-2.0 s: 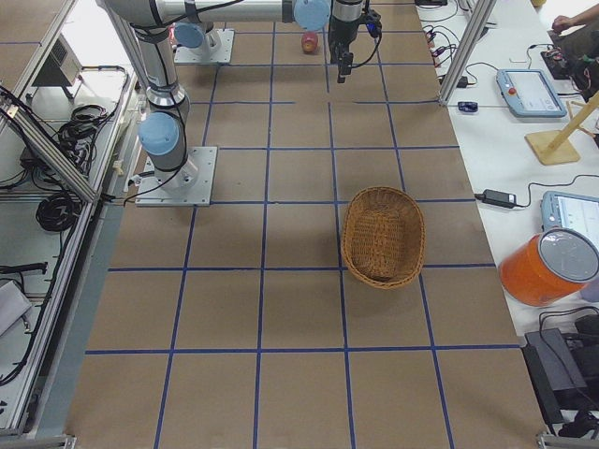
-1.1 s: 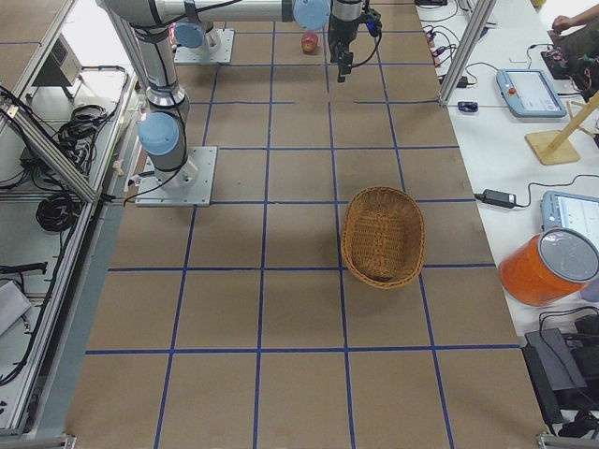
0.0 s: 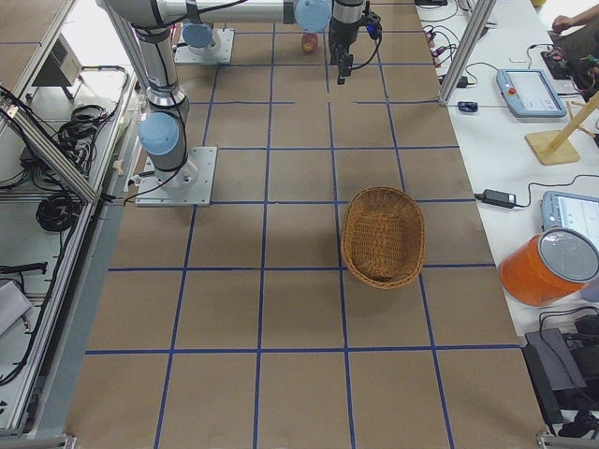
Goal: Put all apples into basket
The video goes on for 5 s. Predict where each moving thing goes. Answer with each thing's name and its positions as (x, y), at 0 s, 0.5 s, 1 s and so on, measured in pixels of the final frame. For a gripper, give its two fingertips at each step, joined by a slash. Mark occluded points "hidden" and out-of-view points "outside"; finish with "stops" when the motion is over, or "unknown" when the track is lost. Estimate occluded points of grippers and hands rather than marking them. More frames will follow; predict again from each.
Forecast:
red-yellow apple: (310, 42) (310, 42) (310, 41) (310, 40) (316, 59) (322, 78) (326, 90) stops
robot's left gripper: (311, 19)/(309, 31) (310, 29)/(308, 41) (313, 36)/(311, 47) (315, 34)/(314, 43) (325, 43)/(329, 50) (326, 74)/(334, 80) (324, 85)/(335, 94) (326, 61)/(338, 68) (326, 13)/(330, 24) outside outside/(305, 5)
robot's right gripper: (334, 66)/(340, 84) (334, 66)/(340, 84) (334, 66)/(340, 84) (334, 66)/(340, 84) (334, 66)/(340, 84) (334, 67)/(340, 85) (334, 67)/(340, 85) (332, 67)/(339, 86) (328, 57)/(337, 76) (327, 69)/(339, 83) (325, 84)/(338, 96)

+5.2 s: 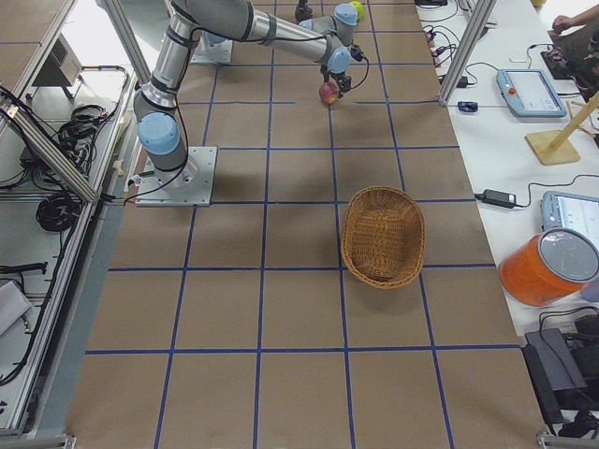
red-yellow apple: (329, 93) (337, 91) (351, 96) (368, 125) (373, 190) (377, 256) (381, 269) stops
dark red apple: (303, 14) (303, 14) (306, 11) (313, 14) (319, 44) (326, 75) (328, 87) stops
robot's left gripper: (306, 2)/(303, 13) (304, 12)/(300, 21) (307, 9)/(304, 17) (317, 8)/(316, 15) (324, 34)/(329, 42) (325, 73)/(333, 80) (321, 88)/(333, 96) (327, 74)/(340, 81) (335, 34)/(344, 43) outside/(342, 9) outside
robot's right gripper: (326, 85)/(339, 97) (330, 90)/(340, 100) (355, 91)/(362, 103) (379, 134)/(387, 149) (385, 221)/(397, 238) (380, 255)/(392, 273) (388, 228)/(405, 251) (392, 153)/(408, 173) (369, 105)/(385, 122) (339, 81)/(356, 94) (325, 73)/(340, 88)

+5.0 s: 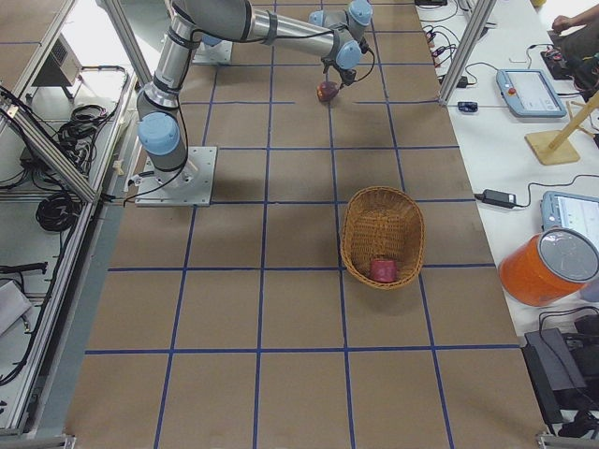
dark red apple: (328, 92) (328, 92) (344, 104) (361, 119) (376, 141) (379, 200) (379, 233) (378, 240) stops
green apple: hidden (355, 10) (355, 10) (355, 10) (353, 8) (345, 3) (339, 23) (336, 58) hidden hidden (327, 99)
robot's left gripper: outside outside/(352, 2) (354, 3)/(353, 12) (355, 6)/(354, 15) (356, 3)/(355, 11) outside (335, 9)/(342, 18) (331, 61)/(342, 70) (327, 91)/(339, 99) (321, 82)/(333, 92) (316, 41)/(325, 53)
robot's right gripper: (325, 74)/(340, 88) (321, 83)/(335, 97) (318, 86)/(330, 99) (344, 85)/(353, 98) (375, 143)/(381, 159) (376, 213)/(384, 232) (377, 228)/(385, 249) (382, 216)/(393, 241) (379, 168)/(389, 191) (372, 131)/(381, 152) (355, 103)/(362, 121)

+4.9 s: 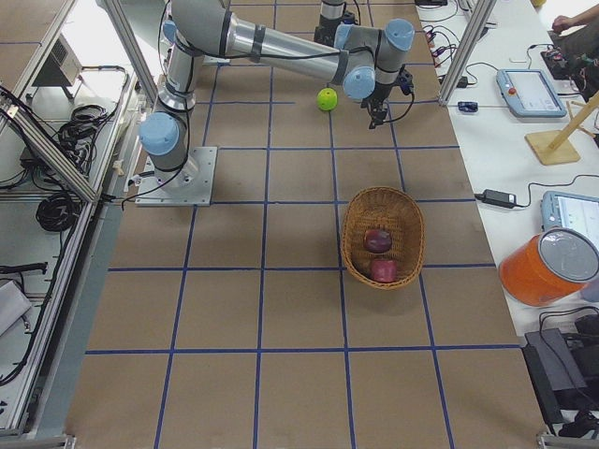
green apple: (327, 99) (327, 99) (326, 101) (325, 100) (324, 100) (325, 98) (330, 96) (336, 93) (352, 118) (374, 158) (376, 188)
robot's left gripper: (318, 49)/(328, 61) (314, 7)/(317, 19) outside outside outside outside stops
robot's right gripper: (359, 105)/(367, 124) (339, 84)/(343, 101) (326, 92)/(328, 107) (325, 95)/(326, 111) (322, 93)/(323, 110) (326, 88)/(327, 105) (323, 92)/(324, 109) (329, 91)/(329, 106) (357, 98)/(359, 115) (375, 156)/(385, 175) (374, 197)/(386, 218)

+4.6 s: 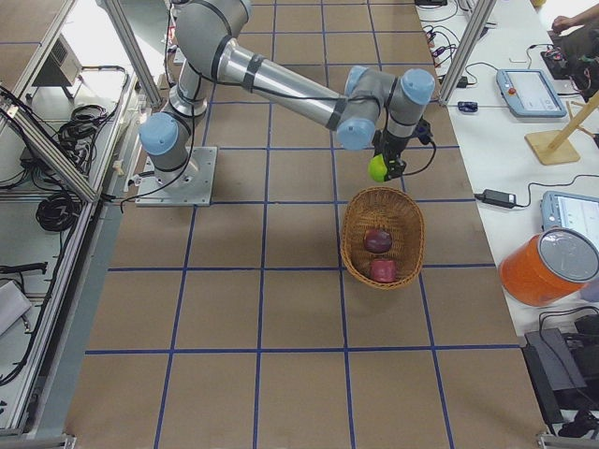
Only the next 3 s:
green apple: (380, 168) (375, 195) (371, 219) stops
robot's right gripper: (377, 176)/(388, 195) (374, 199)/(387, 221) (382, 159)/(393, 181) (356, 65)/(364, 84) (328, 56)/(335, 76) (334, 62)/(341, 80) (334, 58)/(340, 76)

